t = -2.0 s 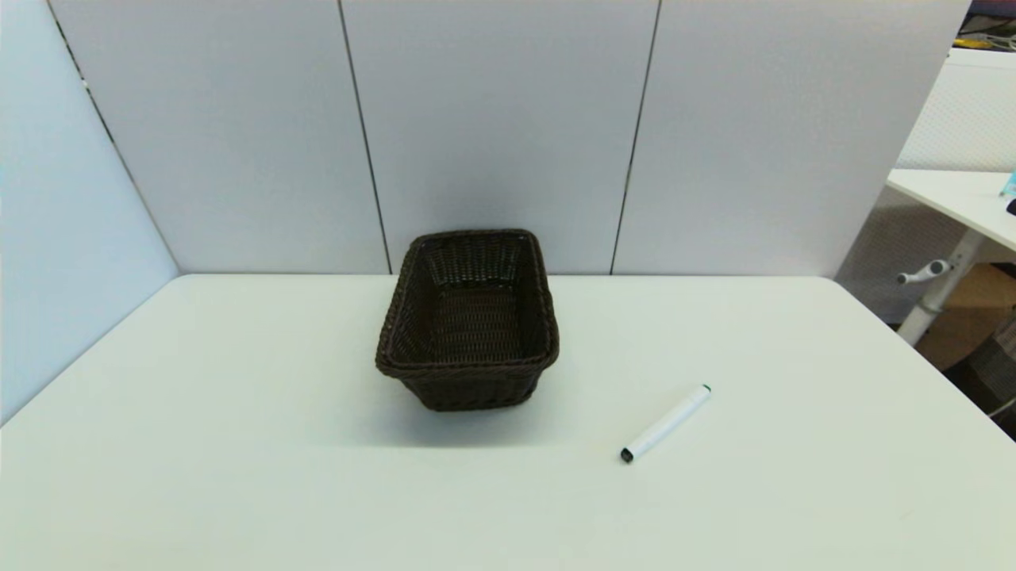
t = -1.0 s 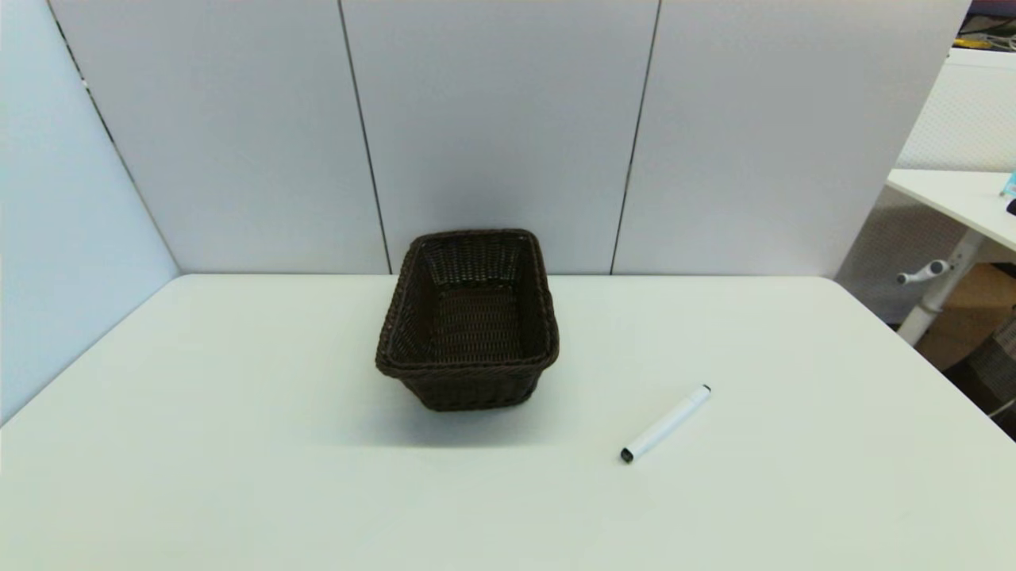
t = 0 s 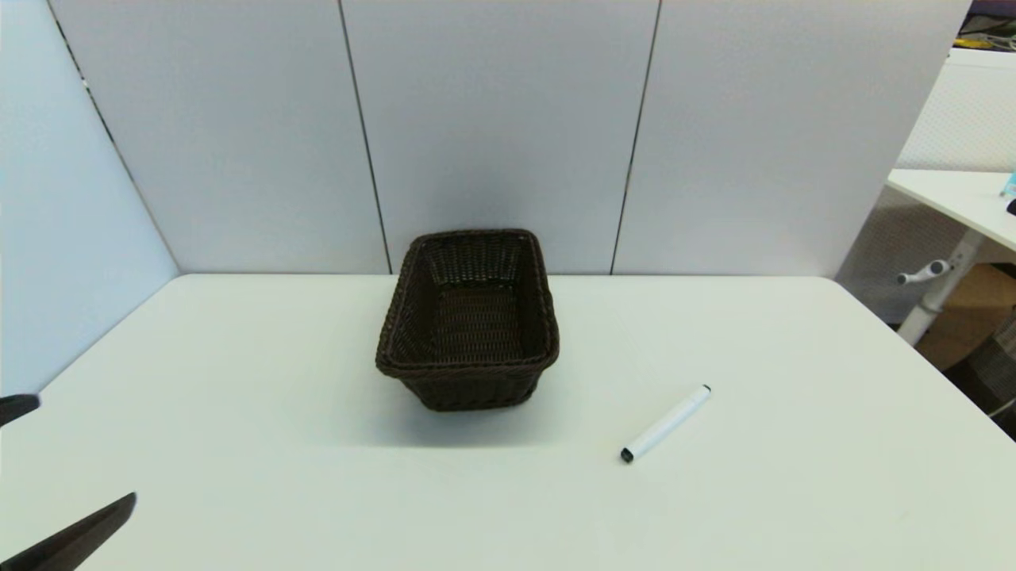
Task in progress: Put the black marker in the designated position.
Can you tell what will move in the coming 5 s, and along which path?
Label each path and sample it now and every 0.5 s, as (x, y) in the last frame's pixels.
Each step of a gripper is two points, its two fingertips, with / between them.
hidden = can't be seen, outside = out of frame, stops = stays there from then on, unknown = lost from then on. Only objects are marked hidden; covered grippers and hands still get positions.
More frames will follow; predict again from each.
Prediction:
white marker with black ends: (667, 424) (667, 424) (667, 424) (667, 424) (667, 424) (667, 424) (667, 424) (667, 424) (667, 424) (661, 396) (648, 335)
robot's left gripper: (44, 396)/(138, 490) (354, 335)/(397, 444) (539, 320)/(590, 427) (650, 334)/(715, 438) (686, 369)/(760, 456) (677, 389)/(747, 464) (663, 377)/(727, 443) (655, 385)/(717, 451) (654, 387)/(715, 452) (666, 407)/(694, 439) (675, 415)/(681, 423)

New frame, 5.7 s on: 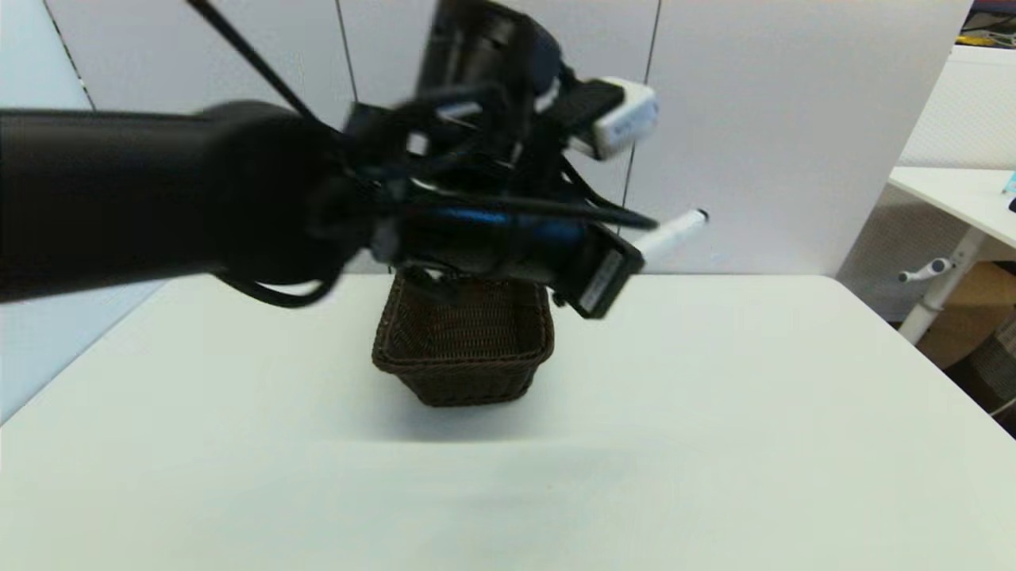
white marker with black ends: (632, 255) (362, 218) (267, 274) (310, 302) (340, 315) (348, 318) (354, 319) stops
robot's left gripper: (632, 245)/(642, 252) (342, 208)/(350, 211) (267, 273)/(275, 273) (317, 298)/(324, 297) (339, 309)/(345, 309) (356, 315)/(362, 315) (354, 314)/(367, 314) (335, 305)/(376, 305) (237, 262)/(304, 260) (21, 296)/(128, 303) outside/(3, 470)

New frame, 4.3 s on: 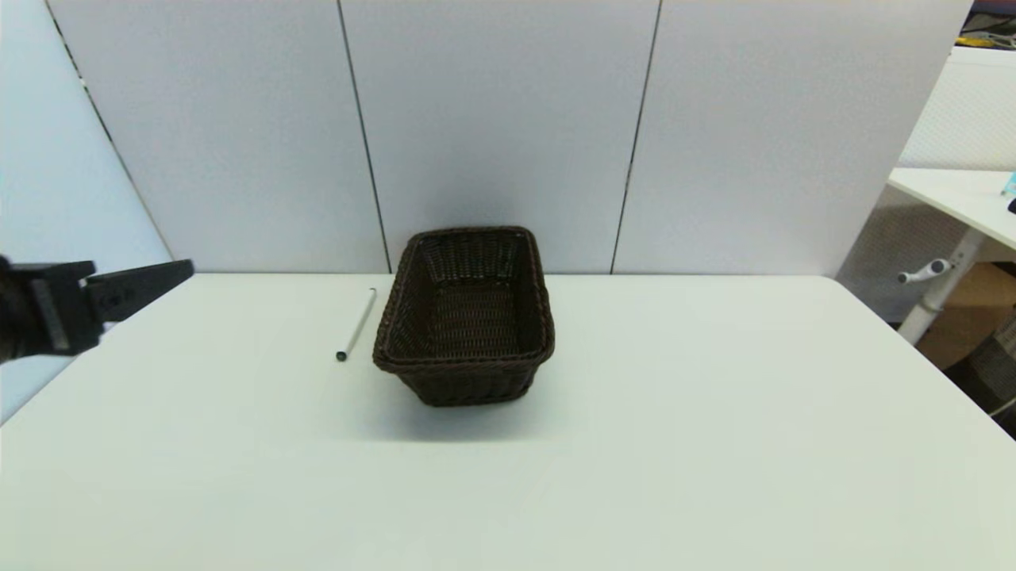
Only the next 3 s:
robot's left gripper: (99, 261)/(194, 263) outside/(26, 419) outside outside outside stops

